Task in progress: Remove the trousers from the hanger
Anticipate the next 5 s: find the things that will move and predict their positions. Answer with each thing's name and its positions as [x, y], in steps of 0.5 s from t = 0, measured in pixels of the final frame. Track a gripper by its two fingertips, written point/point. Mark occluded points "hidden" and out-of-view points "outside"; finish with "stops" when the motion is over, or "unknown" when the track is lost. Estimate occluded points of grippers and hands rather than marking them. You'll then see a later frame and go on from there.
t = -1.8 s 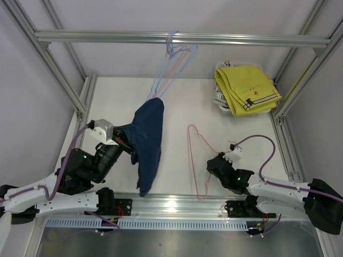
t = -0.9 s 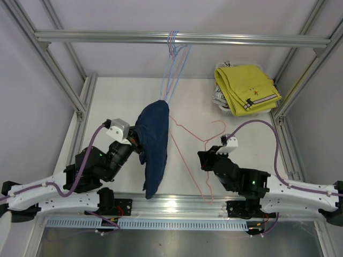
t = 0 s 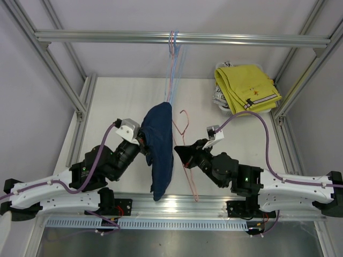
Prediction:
pink wire hanger: [183, 153] [204, 147] [208, 135] [201, 103] [195, 84] [191, 71] [188, 67] [180, 72] [176, 75] [178, 75] [181, 75]
robot's right gripper: [176, 146]/[176, 146] [198, 141]/[198, 141] [204, 128]/[204, 128] [195, 96]/[195, 96] [190, 72]/[190, 72] [186, 67]/[186, 67] [181, 66]/[181, 66] [175, 70]/[175, 70] [169, 74]/[171, 74] [167, 95]/[179, 95] [185, 119]/[201, 117]

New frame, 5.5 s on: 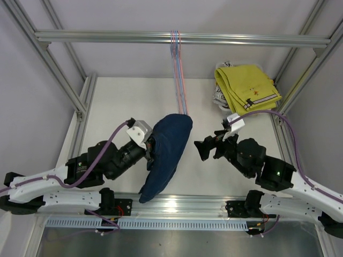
navy blue trousers: [167, 153] [169, 176] [172, 190] [172, 195] [170, 197] [169, 201] [173, 195] [187, 177] [203, 159] [236, 139] [234, 116]
robot's left gripper: [165, 132]/[166, 133] [163, 153]/[163, 153] [164, 169]/[164, 169] [163, 179]/[163, 179] [161, 183]/[161, 183] [161, 184]/[161, 184] [157, 178]/[165, 187] [151, 169]/[163, 182] [148, 166]/[161, 180] [148, 158]/[162, 173] [146, 145]/[163, 160]
robot's right gripper: [195, 141]/[214, 132] [189, 154]/[204, 138] [181, 173]/[189, 151] [175, 185]/[171, 163] [173, 194]/[163, 176] [168, 187]/[162, 179] [162, 181]/[162, 181] [178, 163]/[178, 163] [214, 139]/[214, 139] [247, 127]/[247, 127] [251, 98]/[252, 98]

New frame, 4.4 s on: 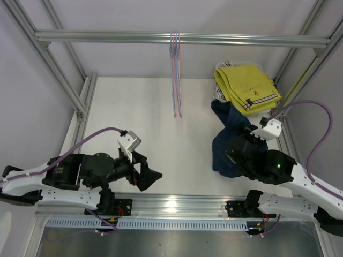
navy blue trousers: [236, 142] [234, 119] [233, 97] [237, 90] [236, 90] [239, 86] stops
robot's left gripper: [148, 159]/[162, 174] [147, 147]/[163, 163] [146, 133]/[165, 146] [149, 136]/[168, 148] [152, 138]/[170, 151] [154, 140]/[172, 154] [155, 142]/[173, 156] [154, 142]/[172, 156] [151, 140]/[170, 154] [151, 140]/[169, 153] [146, 136]/[165, 148]
robot's right gripper: [244, 129]/[244, 129] [255, 102]/[255, 102] [241, 78]/[241, 78] [248, 68]/[248, 68] [254, 68]/[255, 68] [264, 63]/[264, 63] [264, 75]/[264, 75] [261, 74]/[272, 73] [262, 71]/[279, 69] [261, 78]/[280, 76] [252, 88]/[273, 88]

